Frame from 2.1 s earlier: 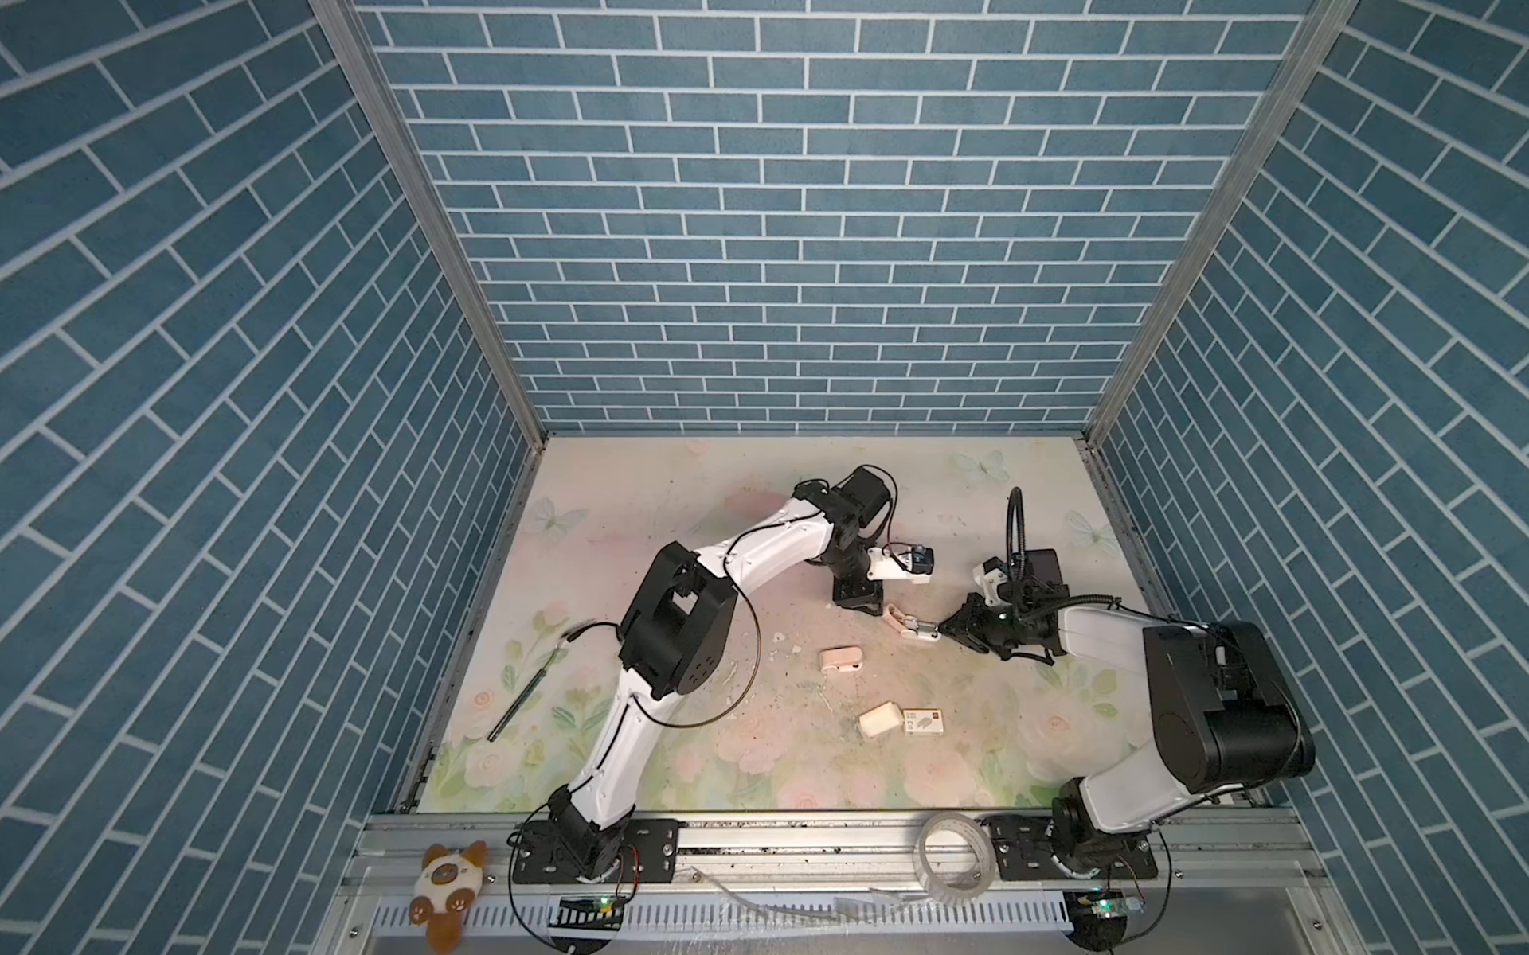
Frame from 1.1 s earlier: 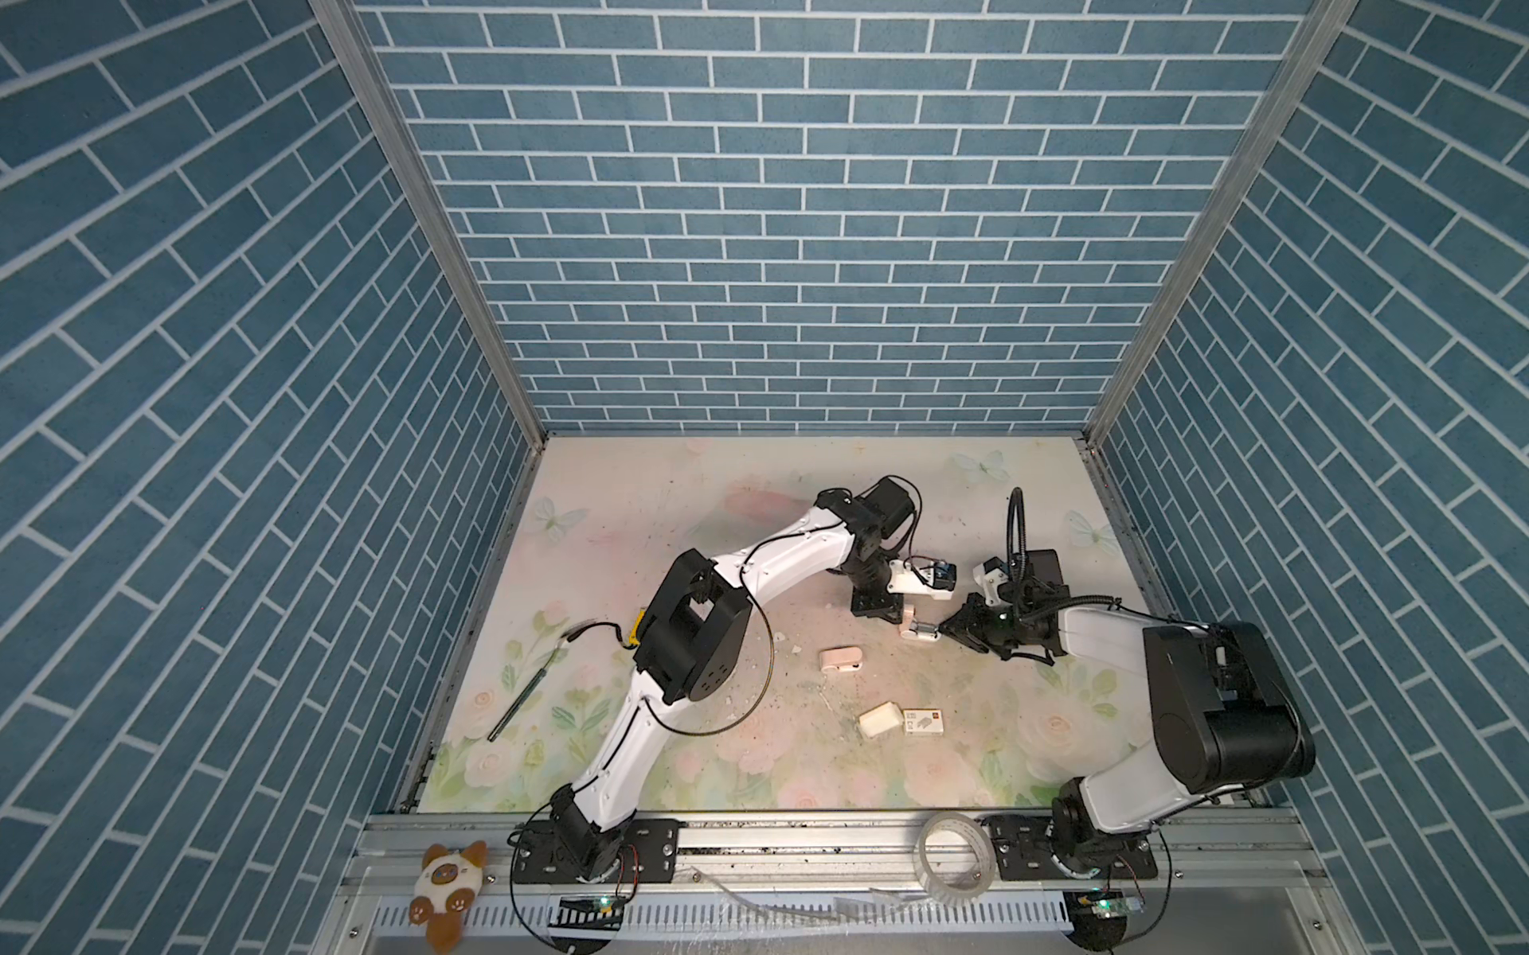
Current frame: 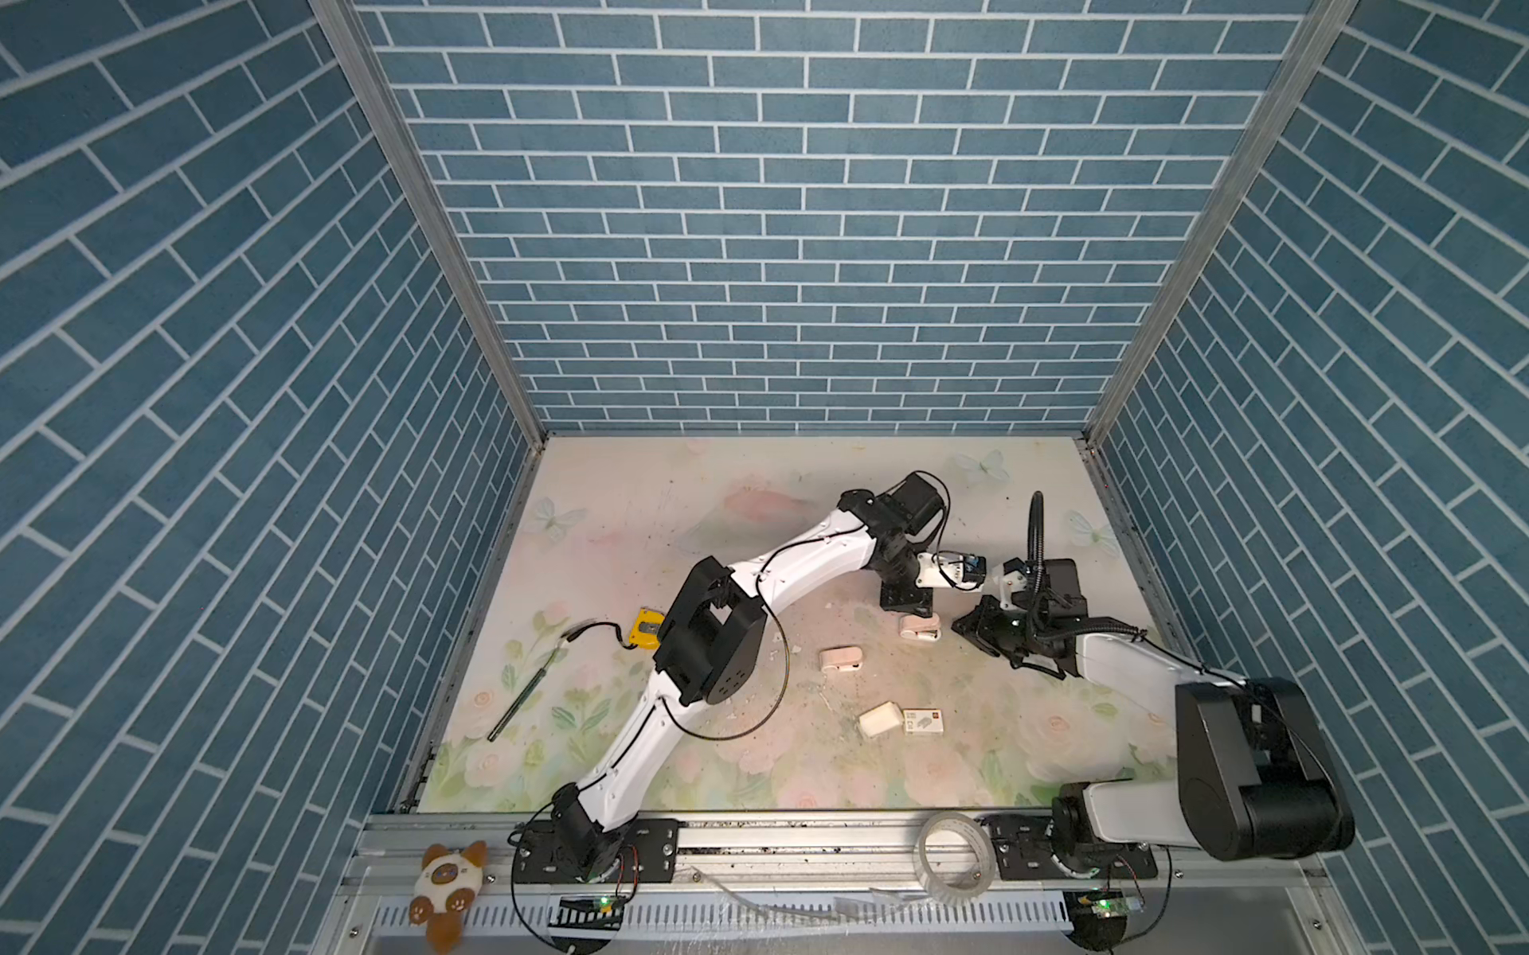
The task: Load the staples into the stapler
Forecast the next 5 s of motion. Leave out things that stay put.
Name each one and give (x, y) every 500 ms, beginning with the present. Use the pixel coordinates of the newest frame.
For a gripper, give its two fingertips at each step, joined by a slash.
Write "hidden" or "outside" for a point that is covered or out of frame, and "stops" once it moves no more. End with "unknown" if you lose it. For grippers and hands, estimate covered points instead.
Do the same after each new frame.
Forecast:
robot's right gripper: (954, 625)/(956, 626) (984, 628)/(985, 629) (988, 635)/(989, 636) (988, 635)/(990, 636) (988, 637)/(989, 637) (988, 637)/(990, 638) (989, 641)/(990, 641) (1003, 650)/(1003, 651) stops

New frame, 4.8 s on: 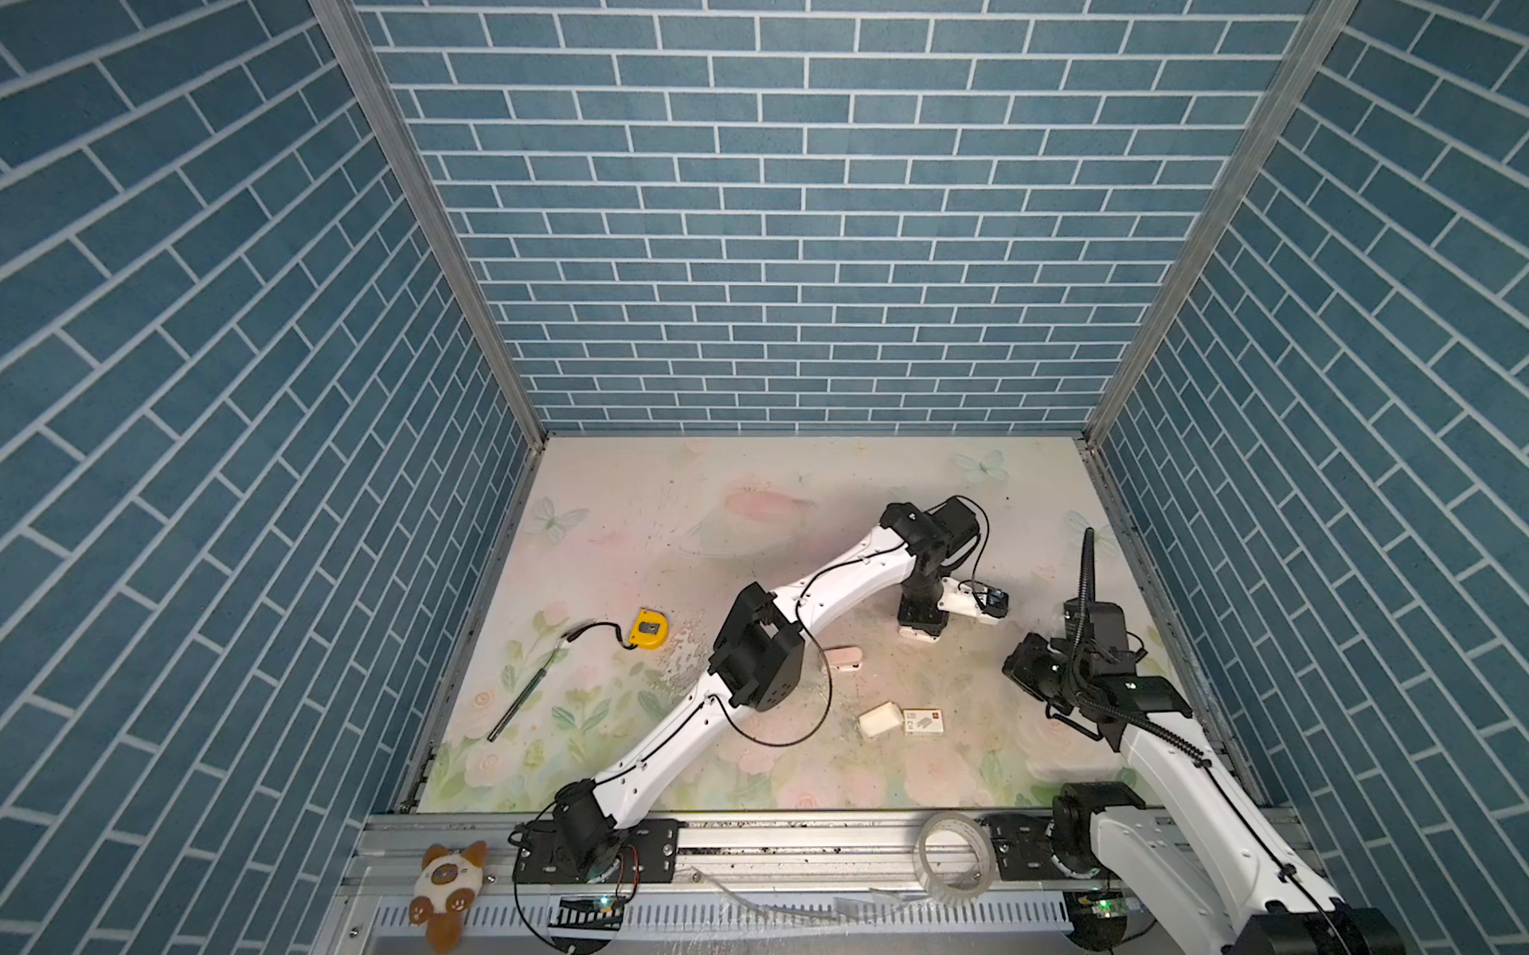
robot's left gripper: (934, 625)/(932, 636) (932, 622)/(931, 633) (925, 621)/(924, 633) (915, 621)/(914, 637) (914, 608)/(913, 636) (836, 550)/(848, 590) (679, 552)/(720, 577) (615, 533)/(668, 541) (616, 560)/(669, 568) stops
robot's right gripper: (1008, 661)/(1008, 661) (1011, 658)/(1011, 658) (1013, 659)/(1014, 659) (1013, 660)/(1014, 661) (1007, 654)/(1020, 664) (997, 585)/(1048, 609) (1028, 581)/(1088, 599) (1040, 574)/(1099, 591) (1033, 564)/(1090, 578) (1026, 558)/(1082, 569) (1020, 562)/(1076, 571)

